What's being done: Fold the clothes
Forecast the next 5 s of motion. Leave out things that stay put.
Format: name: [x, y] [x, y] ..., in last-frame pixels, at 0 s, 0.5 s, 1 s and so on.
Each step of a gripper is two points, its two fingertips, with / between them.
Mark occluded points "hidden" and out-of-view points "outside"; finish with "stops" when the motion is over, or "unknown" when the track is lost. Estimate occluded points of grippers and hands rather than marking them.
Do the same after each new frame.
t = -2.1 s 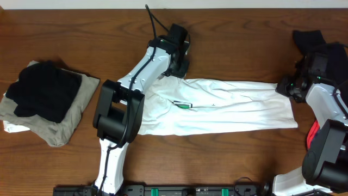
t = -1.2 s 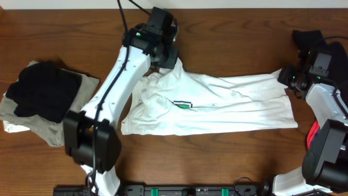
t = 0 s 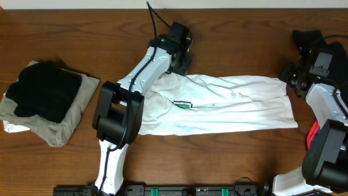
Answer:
robot's left gripper: [176, 64]/[187, 68] [177, 71]/[178, 71] [172, 49]/[172, 50] [169, 50]/[183, 55] [174, 65]/[186, 71] [178, 66]/[185, 70] [176, 69]/[184, 73] [175, 61]/[176, 61] [172, 61]/[172, 61] stops
robot's right gripper: [284, 70]/[286, 71] [284, 71]/[286, 72] [284, 71]/[286, 72] [283, 72]/[285, 73] [283, 73]/[285, 74] [283, 73]/[285, 74] [283, 73]/[285, 74] [283, 73]/[285, 74] [283, 75]/[286, 76] [277, 80]/[280, 82] [268, 79]/[273, 81]

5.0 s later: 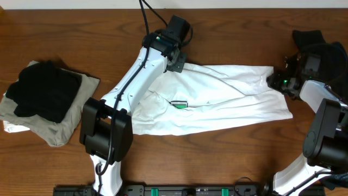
white t-shirt: [203, 100] [203, 100] [209, 99] [208, 106] [208, 112] [208, 115] stops
robot's left gripper: [172, 61]/[172, 61] [172, 61]/[172, 61] [168, 70]/[169, 71] [175, 91]/[176, 91] [187, 109]/[187, 109] [171, 120]/[176, 121] [167, 128]/[175, 131] [173, 120]/[176, 121] [164, 106]/[184, 112] [169, 107]/[180, 110] [161, 121]/[161, 121]
robot's right gripper: [268, 79]/[273, 81] [265, 79]/[267, 80] [282, 72]/[282, 72] [288, 87]/[288, 87] [291, 92]/[291, 92] [295, 93]/[295, 93] [297, 92]/[298, 92] [296, 91]/[300, 93] [295, 91]/[300, 95] stops

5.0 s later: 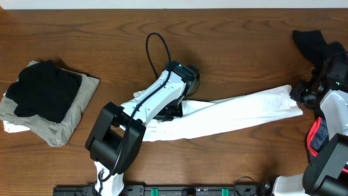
white t-shirt: [208, 115] [206, 117] [204, 118] [202, 119] stops
robot's left gripper: [161, 121]/[161, 121] [154, 135]/[155, 135] [152, 123]/[159, 123] [168, 100]/[176, 99] [167, 110]/[175, 110] [158, 125]/[165, 124] [146, 133]/[153, 132] [134, 132]/[141, 130] [126, 126]/[128, 125] [136, 112]/[149, 109] [147, 117]/[153, 116]
robot's right gripper: [294, 93]/[300, 97] [294, 93]/[300, 97] [293, 93]/[299, 97] [279, 91]/[284, 93] [267, 97]/[273, 100] [268, 94]/[278, 98] stops

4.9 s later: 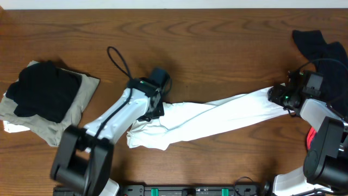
white t-shirt: [201, 118] [200, 112] [199, 112] [199, 112] [199, 112] [199, 112] [199, 112] [199, 112] [199, 111] stops
robot's left gripper: [147, 115]/[153, 114] [130, 107]/[135, 106] [120, 102]/[127, 101] [138, 98]/[148, 99] [164, 131]/[172, 136] [159, 135]/[167, 140] [165, 135]/[173, 139] [162, 135]/[167, 138] [157, 135]/[158, 136] [157, 107]/[157, 107] [146, 92]/[147, 92]

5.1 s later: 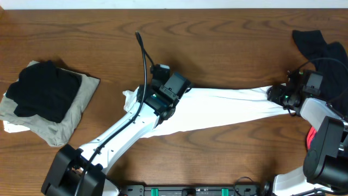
white t-shirt: [198, 108] [194, 103] [194, 105] [195, 107] [197, 112] [199, 115] [199, 116] [198, 118] stops
robot's left gripper: [148, 88]/[148, 88] [150, 64]/[151, 64] [149, 66]/[149, 66] [154, 111]/[154, 111] [159, 142]/[160, 143] [168, 154]/[168, 154] [180, 140]/[180, 140] [198, 148]/[212, 150] [166, 153]/[182, 153] [163, 155]/[176, 153] [163, 157]/[175, 155]

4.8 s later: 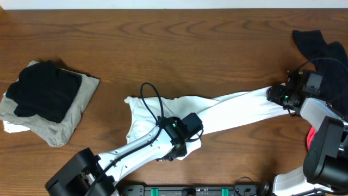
robot's left gripper: [165, 154]/[178, 153] [164, 153]/[177, 150] [171, 151]/[172, 151] [172, 154]/[173, 154] [168, 153]/[168, 153] [179, 121]/[180, 121] [180, 99]/[181, 99] [164, 94]/[181, 88] [146, 97]/[163, 92] [138, 112]/[155, 107] [140, 122]/[157, 117]
robot's right gripper: [268, 94]/[279, 99] [267, 94]/[279, 99] [267, 94]/[279, 99] [267, 94]/[279, 99] [267, 94]/[279, 99] [267, 94]/[279, 99] [267, 94]/[279, 99] [267, 94]/[279, 99] [256, 89]/[270, 94] [207, 91]/[220, 87] [176, 116]/[186, 112]

